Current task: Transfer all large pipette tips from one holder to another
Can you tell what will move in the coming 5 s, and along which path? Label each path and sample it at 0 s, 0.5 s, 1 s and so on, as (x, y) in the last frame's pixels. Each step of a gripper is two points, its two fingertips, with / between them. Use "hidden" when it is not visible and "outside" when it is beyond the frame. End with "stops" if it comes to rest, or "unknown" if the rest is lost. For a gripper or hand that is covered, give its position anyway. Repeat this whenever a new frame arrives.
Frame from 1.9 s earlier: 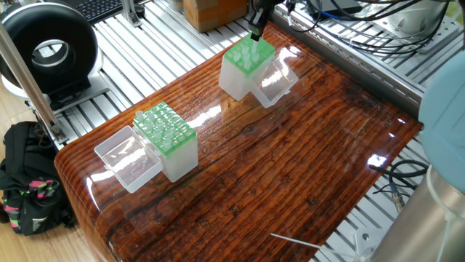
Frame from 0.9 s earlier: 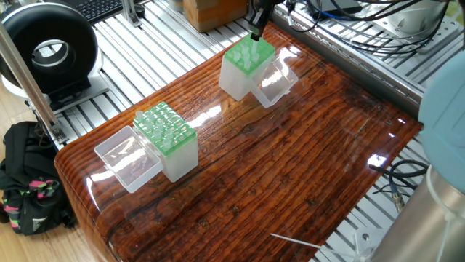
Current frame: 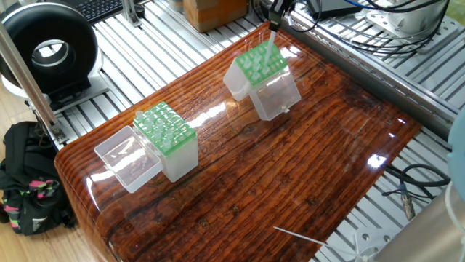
large translucent pipette tip: (270, 46) (278, 48) (280, 49) (289, 55) (292, 58) (270, 71) (260, 75) (256, 75) (255, 74) (234, 72) (229, 71)
gripper: (274, 31)/(274, 30) (281, 32)/(281, 31) (286, 35)/(286, 34) (293, 40)/(294, 40) (289, 45)/(289, 45) (271, 53)/(271, 53) (264, 56)/(265, 56) (253, 50)/(253, 49) (229, 53)/(229, 53) (219, 67)/(219, 67) (216, 64)/(216, 63)

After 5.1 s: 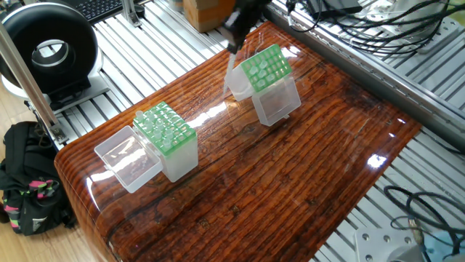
large translucent pipette tip: (229, 71) (209, 81) (209, 81) (188, 93) (184, 106) (182, 111) (182, 111) (182, 116) stops
gripper: (222, 63)/(222, 63) (219, 65)/(219, 65) (208, 62)/(208, 62) (187, 70)/(187, 69) (183, 86)/(183, 86) (181, 94)/(181, 93) (181, 96)/(181, 96) (181, 98)/(181, 97) stops

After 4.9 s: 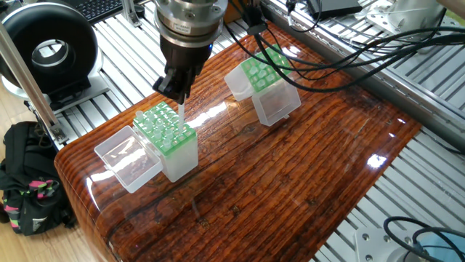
large translucent pipette tip: (181, 117) (182, 126) (183, 139) (184, 149) stops
gripper: (180, 100)/(180, 100) (181, 102)/(181, 101) (179, 107)/(181, 105) (178, 112)/(183, 106) (176, 115)/(184, 106) (171, 116)/(181, 103) (178, 100)/(185, 89) (206, 72)/(210, 61) (228, 58)/(231, 48) (235, 59)/(238, 46) (230, 54)/(235, 44)

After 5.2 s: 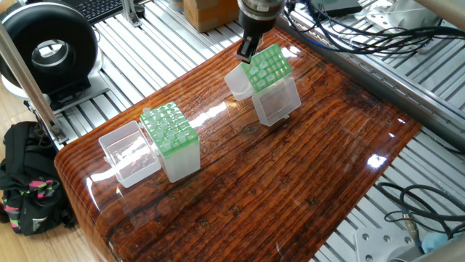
gripper: (245, 64)/(250, 54) (245, 68)/(251, 59) (248, 71)/(253, 62) (249, 74)/(255, 65) (249, 76)/(254, 66) (248, 76)/(253, 68) (248, 76)/(252, 69) (249, 75)/(252, 70) (250, 72)/(251, 70) (251, 69)/(251, 68) (251, 56)/(251, 56)

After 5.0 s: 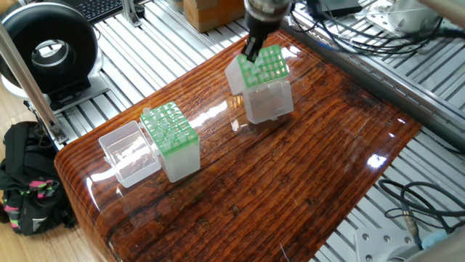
green-topped tip holder with hinged lid: (261, 82) (261, 82) (260, 81) (256, 79) (249, 77) stops
large translucent pipette tip: (245, 68) (245, 68) (245, 64) (244, 52) (243, 33) (235, 28) (226, 34) (187, 61) (185, 76) (185, 76) (183, 80)
gripper: (251, 54)/(251, 54) (251, 34)/(251, 33) (253, 20)/(253, 20) (246, 14)/(247, 14) (218, 14)/(219, 13) (194, 34)/(195, 33) (189, 56)/(189, 56) (200, 54)/(200, 53) (185, 60)/(186, 59) (174, 79)/(175, 78) (173, 89)/(173, 88)

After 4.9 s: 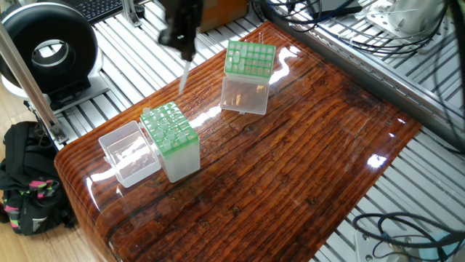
large translucent pipette tip: (185, 76) (175, 98) (173, 109) (174, 107) (174, 103) (179, 109) (179, 109) (179, 110) (179, 110) (174, 106) (174, 106)
gripper: (188, 58)/(188, 58) (175, 78)/(175, 77) (173, 88)/(173, 88) (175, 96)/(175, 95) (172, 93)/(172, 93) (171, 89)/(171, 88) (176, 89)/(176, 89) (177, 94)/(177, 93) (175, 93)/(175, 93) stops

